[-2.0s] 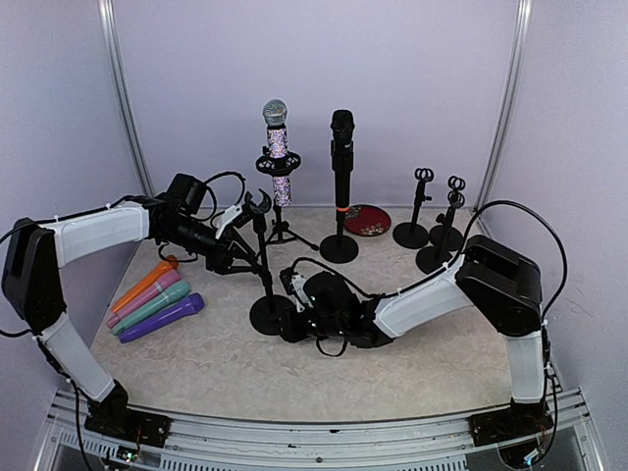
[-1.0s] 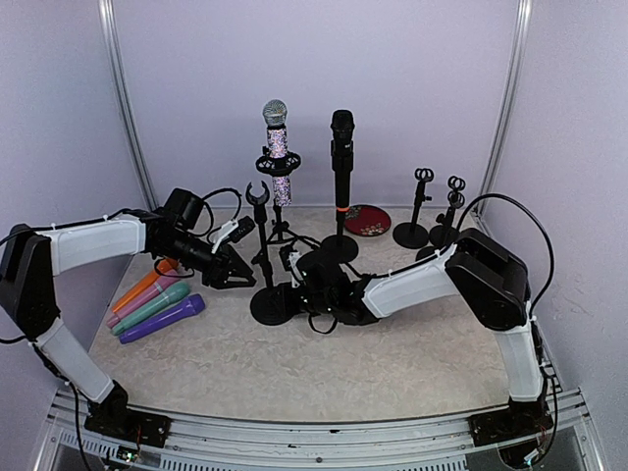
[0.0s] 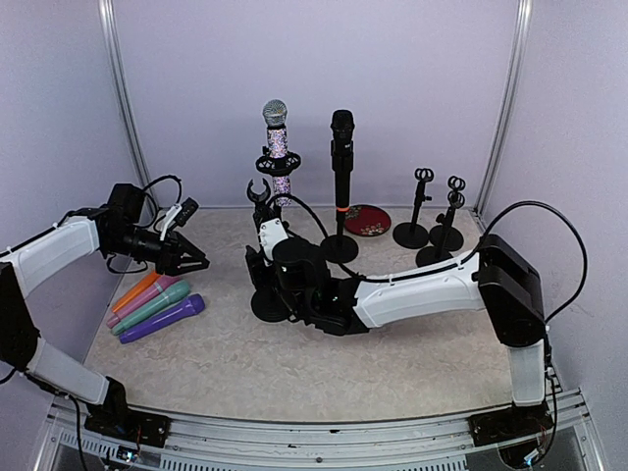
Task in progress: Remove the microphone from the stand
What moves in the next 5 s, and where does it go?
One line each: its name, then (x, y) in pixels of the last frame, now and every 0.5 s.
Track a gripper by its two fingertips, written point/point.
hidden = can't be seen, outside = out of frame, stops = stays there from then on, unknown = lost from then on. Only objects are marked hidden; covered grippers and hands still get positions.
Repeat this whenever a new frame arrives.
black round-base stand with U-shaped clip: (267, 261) (267, 261) (267, 261) (267, 261) (268, 260) (276, 260) (300, 270) (321, 284) stops
robot's right gripper: (248, 249)/(272, 239) (249, 236)/(275, 225) (241, 205)/(275, 192) (239, 187)/(271, 176) (246, 189)/(264, 182) (260, 180)/(273, 171) (293, 192)/(293, 182) (319, 220)/(311, 192) (306, 220)/(337, 187) (303, 222)/(340, 201) (313, 207)/(344, 193)

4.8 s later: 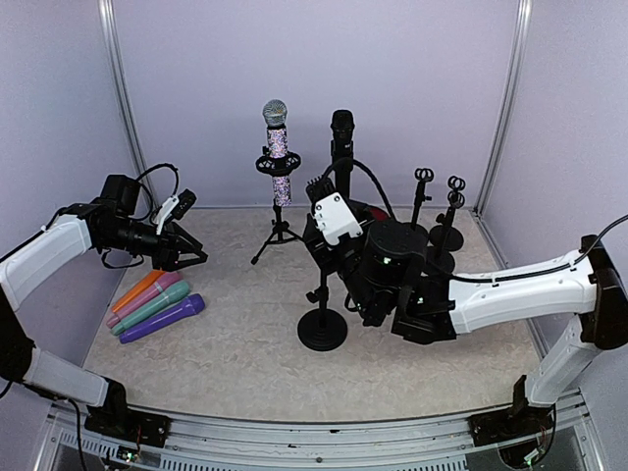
black round-base stand with U-shaped clip: (323, 286) (326, 285) (330, 285) (329, 283) (327, 281) (327, 281) (327, 281) (326, 279) (326, 278) stops
robot's left gripper: (202, 248)/(206, 258) (201, 247)/(206, 258) (201, 247)/(205, 257) (201, 247)/(206, 257) (201, 246)/(207, 258) (188, 237)/(199, 252) (178, 232)/(191, 248) (179, 233)/(191, 247) (179, 239)/(191, 254) stops
robot's right gripper: (310, 216)/(342, 200) (313, 206)/(336, 192) (314, 206)/(328, 187) (310, 208)/(318, 187) (320, 204)/(344, 160) (385, 156)/(409, 148) (351, 295)/(366, 307) (317, 298)/(329, 310) (319, 296)/(324, 300) (324, 294)/(328, 296) (326, 286)/(330, 286)

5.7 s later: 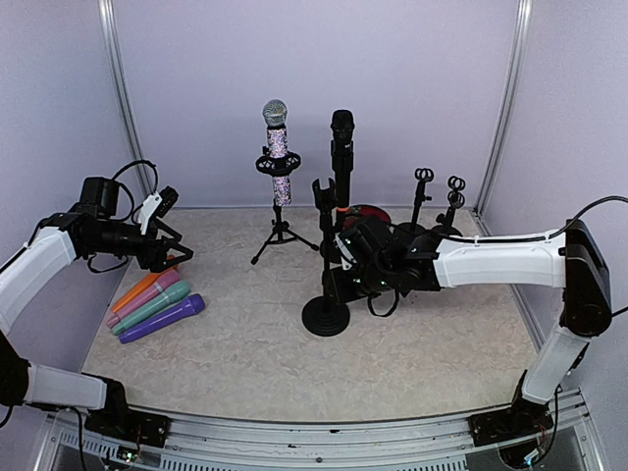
robot's right gripper: (330, 287)/(336, 286) (347, 286)/(367, 286) (346, 282)/(357, 286) (331, 279)/(337, 281) (331, 279)/(335, 279) (334, 282)/(336, 281) (334, 285)/(338, 283) (335, 288)/(338, 285) (339, 308)/(349, 288) (359, 253)/(385, 245) (352, 281)/(363, 295)

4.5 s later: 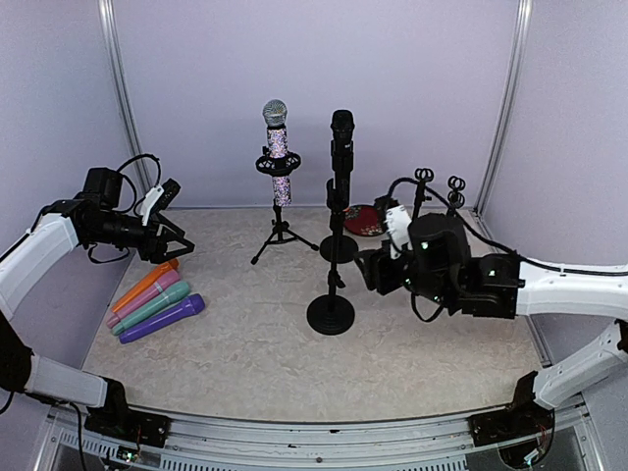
black round-base stand with U-shaped clip: (334, 267) (334, 267) (333, 267) (332, 268) (334, 269) (337, 269) (339, 270) (338, 290) (338, 290) (338, 290) (373, 276)
robot's right gripper: (353, 258)/(381, 247) (354, 281)/(366, 294) (338, 274)/(342, 288) (338, 281)/(339, 285) (340, 280)/(341, 281) (338, 282)/(340, 281) (342, 285)/(359, 277) (364, 259)/(390, 252) (340, 264)/(374, 253) (329, 271)/(351, 260) (376, 248)/(393, 242)

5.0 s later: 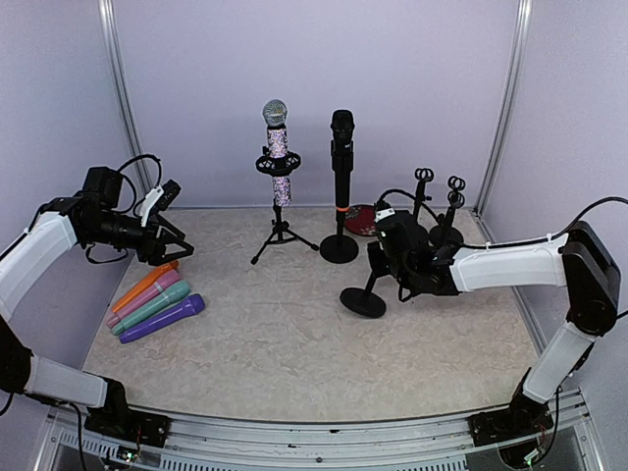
black round-base stand with U-shaped clip: (374, 276) (419, 265) (429, 266) (439, 267) stops
black microphone with orange end: (342, 159) (342, 159) (342, 159) (342, 159) (344, 159) (348, 158) (352, 157) (353, 162) (343, 175) (311, 198) (273, 225)
black round-base stand with ring holder: (341, 211) (341, 211) (341, 211) (341, 211) (341, 211) (342, 210) (343, 210) (343, 215) (332, 231) (299, 260) (262, 287)
robot's left gripper: (185, 238)/(192, 250) (184, 235)/(192, 248) (184, 235)/(192, 249) (184, 235)/(192, 250) (181, 235)/(192, 251) (178, 232)/(190, 250) (178, 232)/(189, 249) (177, 231)/(188, 249) (178, 231)/(189, 249) (190, 234)/(199, 256) (208, 216)/(207, 243)
robot's right gripper: (376, 248)/(393, 242) (416, 240)/(431, 234) (440, 254)/(472, 242) (441, 209)/(483, 208) (353, 152)/(390, 143) (324, 164)/(360, 151) (341, 156)/(372, 149) (341, 159)/(361, 154) (330, 168)/(348, 161) (290, 206)/(306, 192) (249, 229)/(262, 209)

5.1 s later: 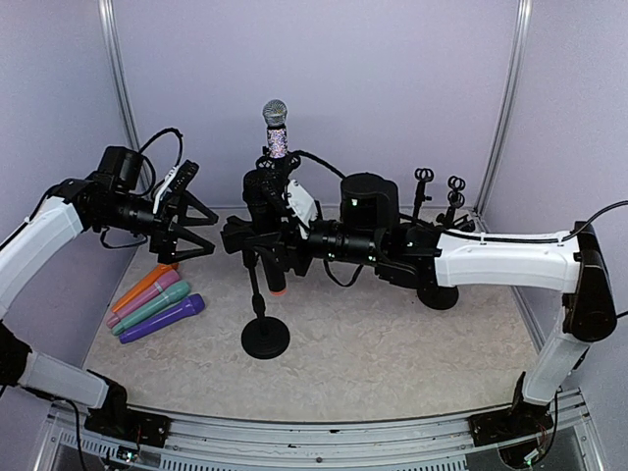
black microphone with orange end: (268, 230) (270, 231) (271, 231) (272, 231) (271, 232) (273, 217) (307, 166) (301, 175) (296, 175) (294, 172) (305, 155)
black round-base stand with ring holder: (257, 290) (258, 291) (259, 291) (259, 292) (260, 293) (263, 294) (295, 286) (297, 295) (297, 295) (292, 286) (287, 281)
robot's left gripper: (217, 219)/(213, 248) (237, 223)/(228, 255) (243, 221)/(238, 249) (245, 217)/(240, 252) (247, 227)/(243, 247) (245, 233)/(243, 243) (248, 209)/(245, 250) (257, 205)/(249, 246) (281, 227)/(272, 259) (278, 235)/(275, 246) (272, 222)/(270, 242)
robot's right gripper: (248, 238)/(260, 218) (235, 235)/(255, 203) (243, 219)/(253, 205) (243, 219)/(253, 205) (241, 220)/(251, 206) (242, 199)/(252, 185) (276, 145)/(286, 130) (265, 159)/(275, 144) (258, 158)/(268, 144) (258, 157)/(268, 142) (289, 112)/(300, 98)

